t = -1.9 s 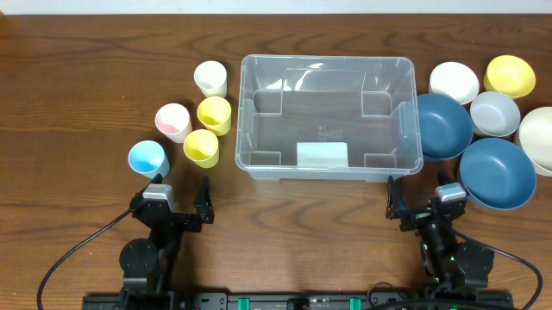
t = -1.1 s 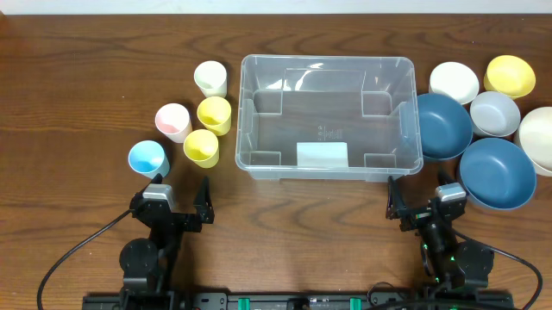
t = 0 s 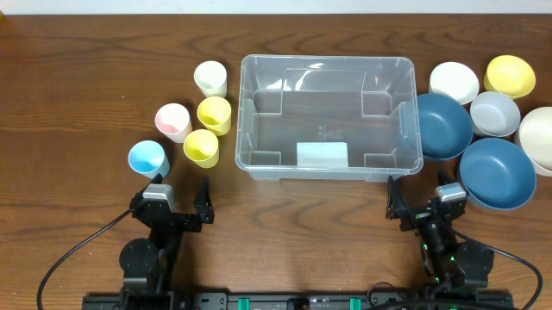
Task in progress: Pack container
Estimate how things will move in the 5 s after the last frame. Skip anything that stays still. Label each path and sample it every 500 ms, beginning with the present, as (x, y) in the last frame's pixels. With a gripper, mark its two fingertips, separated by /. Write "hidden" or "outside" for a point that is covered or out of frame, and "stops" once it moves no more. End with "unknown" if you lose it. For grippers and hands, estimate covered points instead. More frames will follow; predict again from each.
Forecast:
dark blue bowl: (497, 174) (497, 174) (497, 174) (497, 174) (497, 174) (497, 174) (497, 174) (497, 174) (497, 179) (498, 186) (518, 169)
robot's right gripper: (390, 177)/(436, 168) (389, 178)/(433, 168) (382, 183)/(420, 163) (453, 163)/(508, 170) (471, 145)/(516, 176) (534, 164)/outside (509, 180)/(528, 223) (496, 195)/(513, 236) (495, 206)/(505, 230) (502, 225)/(502, 225) (498, 228)/(498, 228)

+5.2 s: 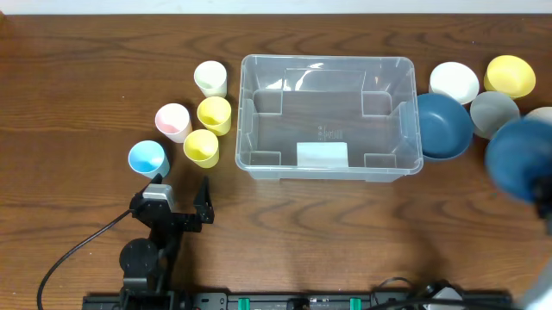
dark blue bowl: (528, 160) (510, 75) (377, 79) (296, 88) (293, 103) (291, 118) stops
robot's right gripper: (540, 201)/(540, 201) (523, 96)/(523, 96) (342, 87)/(342, 87) (325, 107)/(325, 107) (324, 122)/(325, 122) (317, 131)/(319, 132) (306, 128)/(330, 138) (383, 65)/(424, 91) (491, 119)/(524, 157) (451, 137)/(484, 166) (441, 149)/(472, 178)

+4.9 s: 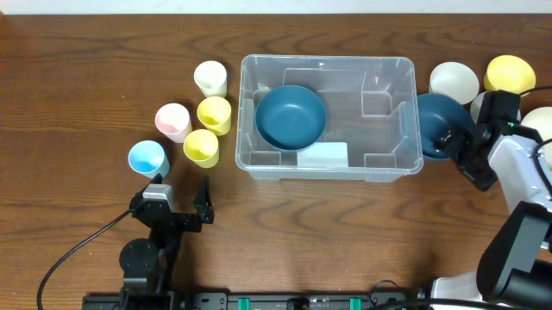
dark blue bowl: (436, 127) (436, 127) (442, 138) (470, 135) (487, 68) (343, 55) (297, 76) (293, 87) (287, 98) (286, 105) (289, 114)
robot's right gripper: (441, 148)/(473, 176) (438, 152)/(470, 179) (453, 166)/(467, 179) (480, 178)/(480, 178) (543, 78)/(543, 78) (360, 61)/(360, 61) (325, 93)/(325, 93) (324, 101)/(324, 101) (317, 111)/(318, 111) (316, 114)/(319, 114) (308, 111)/(329, 117)

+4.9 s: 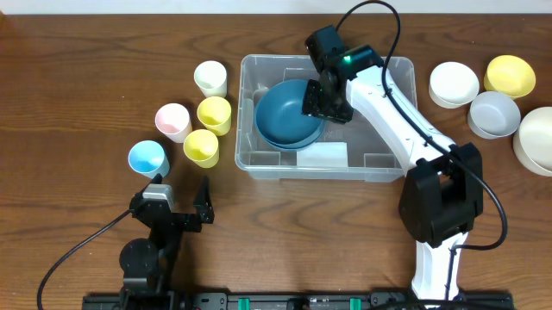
robot's right gripper: (308, 111)/(328, 116) (314, 112)/(323, 115) (320, 114)/(320, 114) (321, 114)/(321, 114) (309, 113)/(329, 119) (320, 102)/(349, 111) (504, 79)/(547, 114) outside outside outside (549, 155)/outside

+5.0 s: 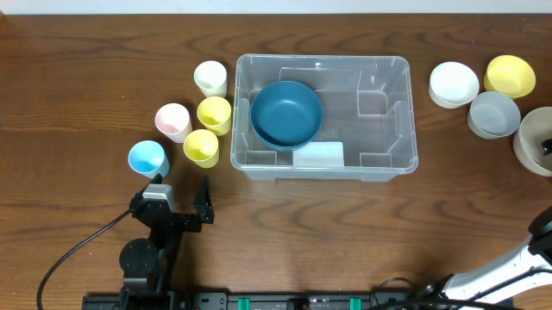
large cream bowl: (549, 142) (549, 142) (549, 142) (549, 157) (541, 146) (508, 62) (416, 27) (304, 59) (296, 82) (288, 106) (286, 111)
robot's right gripper: (549, 155)/outside (550, 159)/outside (550, 164)/outside outside outside outside (402, 30)/(402, 30) (329, 84)/(329, 84) (323, 96)/(323, 96) (316, 105)/(321, 106) (315, 105)/(321, 106)

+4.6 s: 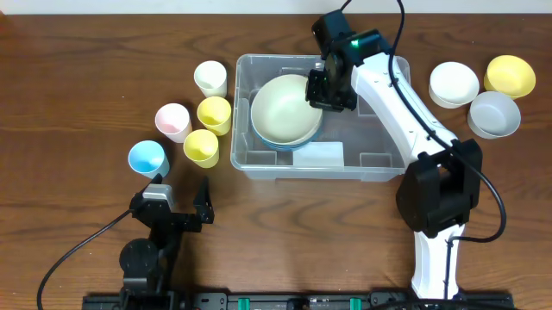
small grey bowl: (494, 115) (494, 115) (494, 115) (494, 115) (494, 115) (494, 115) (494, 121) (498, 124) (498, 62) (408, 56) (356, 84)
robot's right gripper: (314, 104)/(322, 106) (315, 104)/(322, 106) (365, 62)/(393, 75) (510, 79)/(540, 109) (514, 133)/(537, 163) (502, 130)/(525, 159) (499, 142)/(511, 157) (512, 164)/(512, 164) outside (410, 71)/(410, 71) (372, 99)/(372, 99)

